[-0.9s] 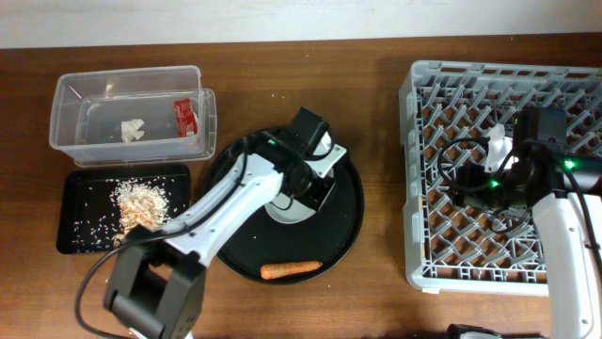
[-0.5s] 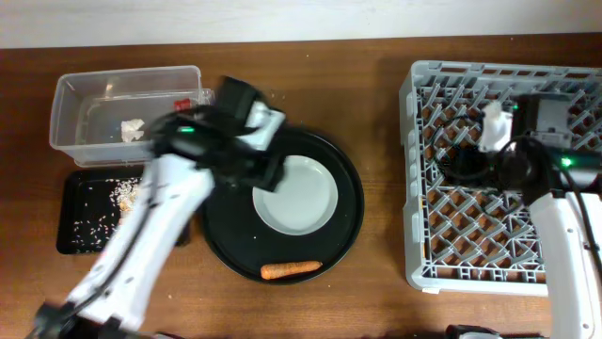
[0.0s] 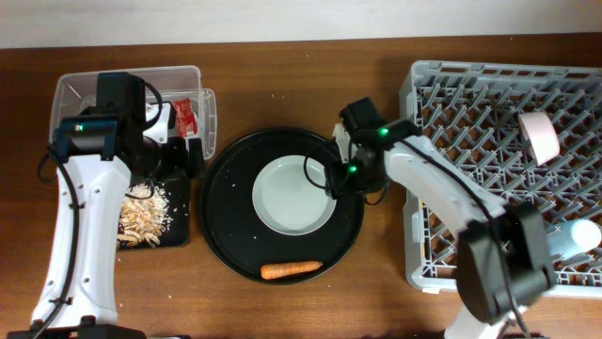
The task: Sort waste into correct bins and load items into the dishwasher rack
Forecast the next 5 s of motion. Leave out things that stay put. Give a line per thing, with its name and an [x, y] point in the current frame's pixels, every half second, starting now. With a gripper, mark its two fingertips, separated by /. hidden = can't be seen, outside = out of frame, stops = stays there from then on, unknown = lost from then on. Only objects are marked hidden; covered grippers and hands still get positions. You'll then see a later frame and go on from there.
pale grey plate: [294, 195] [297, 200] [416, 121] [471, 104] [468, 118] [466, 131] stops
orange carrot: [291, 269] [291, 269] [291, 269] [291, 269] [291, 269] [291, 269] [291, 267] [285, 252] [266, 238] [194, 203] [105, 231]
round black tray: [282, 205] [282, 205] [282, 205] [282, 205] [282, 205] [282, 205] [282, 205] [286, 198] stops
robot's left gripper: [155, 175]/[204, 167] [155, 175]/[204, 167] [155, 175]/[204, 167] [155, 175]/[204, 167] [156, 175]/[205, 167] [231, 226]/[276, 210] [283, 279]/[317, 248] [269, 259]/[292, 233] [273, 249]/[280, 242] [188, 199]/[196, 193] [99, 236]/[102, 228]
robot's right gripper: [327, 192]/[349, 188] [336, 200]/[336, 200] [420, 126]/[420, 126] [534, 113]/[534, 113] [468, 128]/[510, 131] [422, 158]/[477, 156] [419, 160]/[473, 158] stops

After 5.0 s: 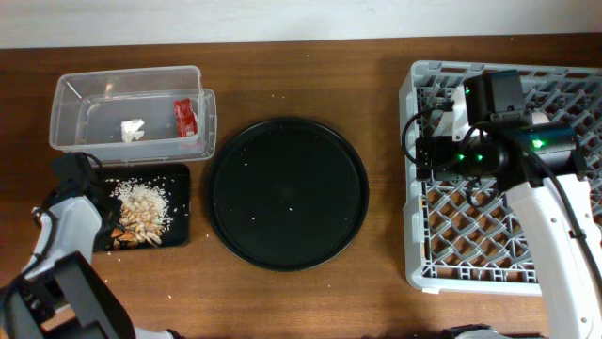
robot's left gripper: [99, 236]/[102, 228] [120, 174]/[155, 147] [162, 235]/[210, 225] [153, 228]/[209, 232] [153, 228]/[209, 231] [154, 228]/[209, 232] [154, 228]/[209, 232] [151, 237]/[207, 240] [153, 206]/[207, 208] [159, 214]/[210, 215] [159, 214]/[210, 215]
robot's right gripper: [419, 161]/[473, 159] [394, 137]/[442, 135] [396, 178]/[444, 177] [428, 230]/[482, 225] [431, 221]/[485, 214] [419, 207]/[468, 204] stops

